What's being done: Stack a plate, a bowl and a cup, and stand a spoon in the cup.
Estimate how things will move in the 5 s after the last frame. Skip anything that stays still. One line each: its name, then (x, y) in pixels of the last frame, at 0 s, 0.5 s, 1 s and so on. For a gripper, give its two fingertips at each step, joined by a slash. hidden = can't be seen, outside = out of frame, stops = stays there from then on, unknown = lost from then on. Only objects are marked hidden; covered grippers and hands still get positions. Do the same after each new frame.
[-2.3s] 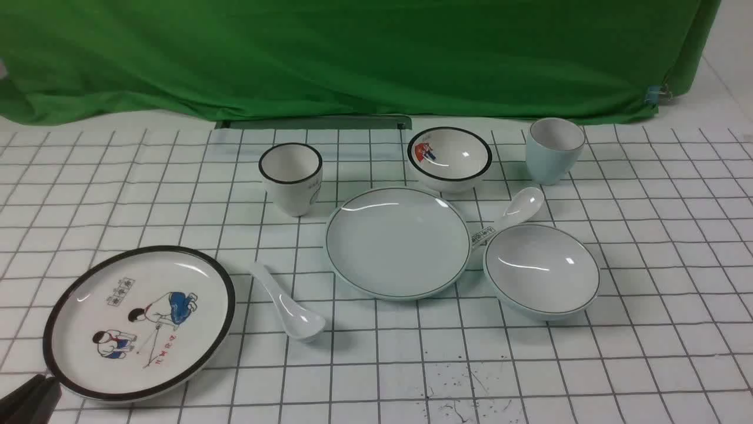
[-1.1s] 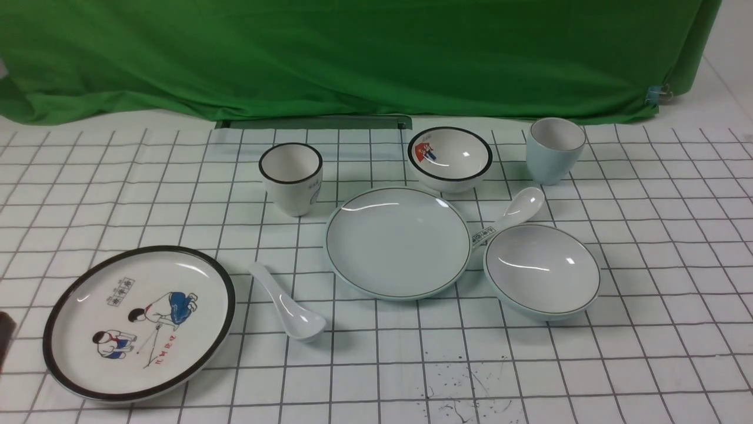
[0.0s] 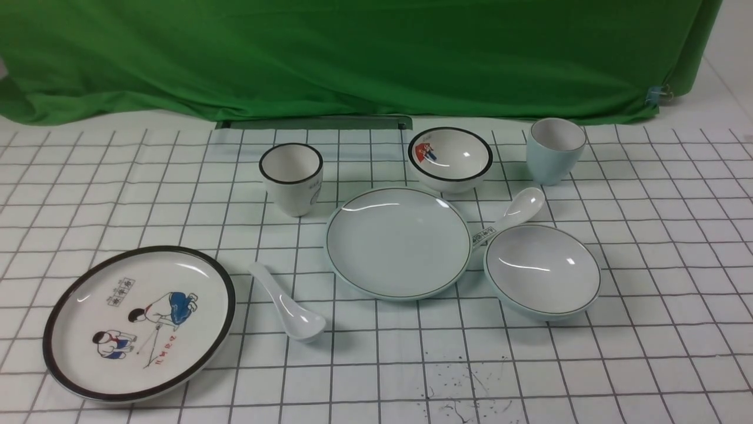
pale blue bowl: (541, 272) (541, 272) (541, 272) (538, 252) (534, 220) (473, 221) (398, 231) stops
pale blue cup: (554, 150) (554, 150) (554, 150) (554, 150) (554, 150) (554, 150) (554, 150) (554, 150) (554, 150) (553, 149) (498, 121)
robot's left gripper: outside (129, 220)/(131, 220) (80, 214)/(83, 215) (102, 227)/(105, 227) (114, 240)/(117, 240) (115, 231)/(118, 231) (115, 230)/(119, 230) (115, 230)/(119, 230) (121, 228)/(124, 228) (138, 248)/(141, 248) (143, 256)/(146, 256)
robot's right gripper: outside (646, 256)/(672, 249) (580, 264)/(610, 259) (573, 263)/(581, 261) (576, 222)/(582, 220) (453, 178)/(459, 175) (432, 207)/(440, 203) (438, 176)/(456, 170) (589, 121)/(624, 120) (572, 129)/(583, 128) (581, 52)/(587, 51)

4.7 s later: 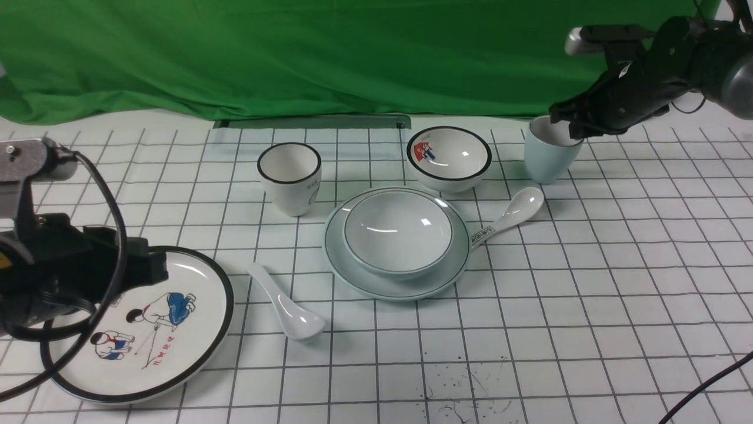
pale blue cup: (553, 148) (461, 102) (396, 222) stops
plain white ceramic spoon: (288, 304) (288, 304) (288, 304) (288, 304) (288, 304) (287, 304) (284, 305) (281, 306) (265, 310) (393, 101) (425, 152)
robot's left gripper: (138, 248)/(141, 248) (149, 263)/(152, 262) (153, 269)/(156, 269) (206, 290)/(210, 291) (248, 277)/(299, 279) (264, 299)/(306, 297) (267, 292)/(290, 294) (259, 287)/(302, 291) (271, 286)/(281, 287) (406, 65)/(417, 68) (443, 122)/(451, 127)
robot's right gripper: (574, 128)/(579, 128) (484, 73)/(490, 70) (406, 183)/(411, 180) (400, 163)/(428, 145) (591, 50)/(630, 28) (736, 181)/outside (752, 181)/outside (750, 177)/outside outside outside outside

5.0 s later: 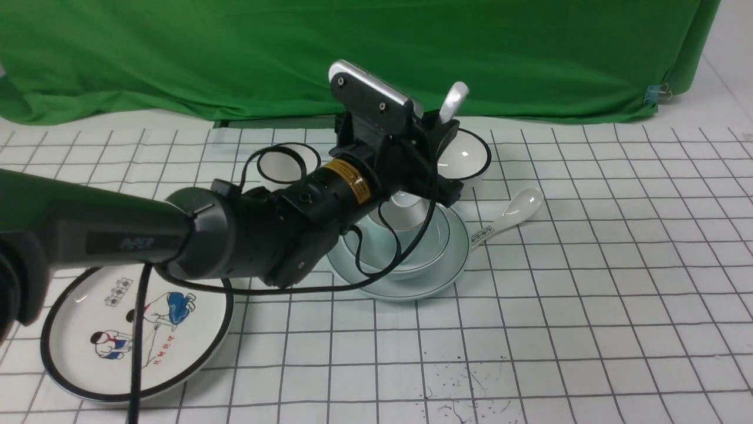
plain white ceramic spoon: (425, 152) (419, 183) (411, 189) stops
robot's left gripper: (443, 122)/(451, 127) (428, 139)/(445, 148) (377, 129)/(410, 150) (230, 135)/(230, 135) (117, 269)/(117, 269) (91, 271)/(91, 271) stops
robot's right gripper: outside outside outside outside outside (713, 411)/(719, 408) outside outside outside outside outside

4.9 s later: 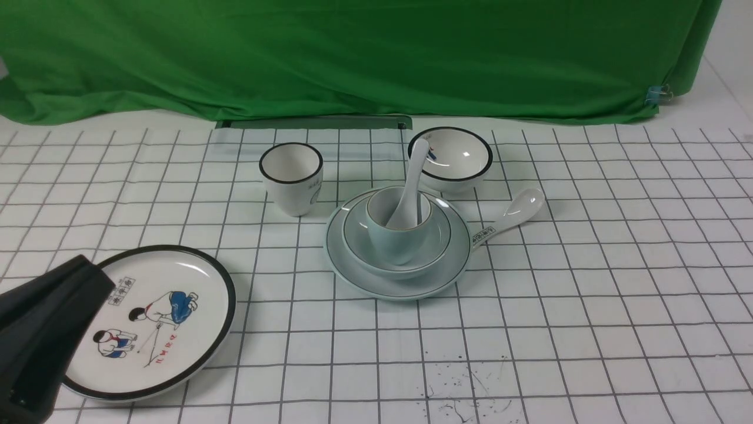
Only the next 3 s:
robot's left gripper: (91, 272)/(92, 272) (83, 281)/(84, 282) (36, 384)/(37, 384) (37, 390)/(37, 390) (36, 390)/(37, 390) (35, 390)/(36, 390) (15, 388)/(16, 388)

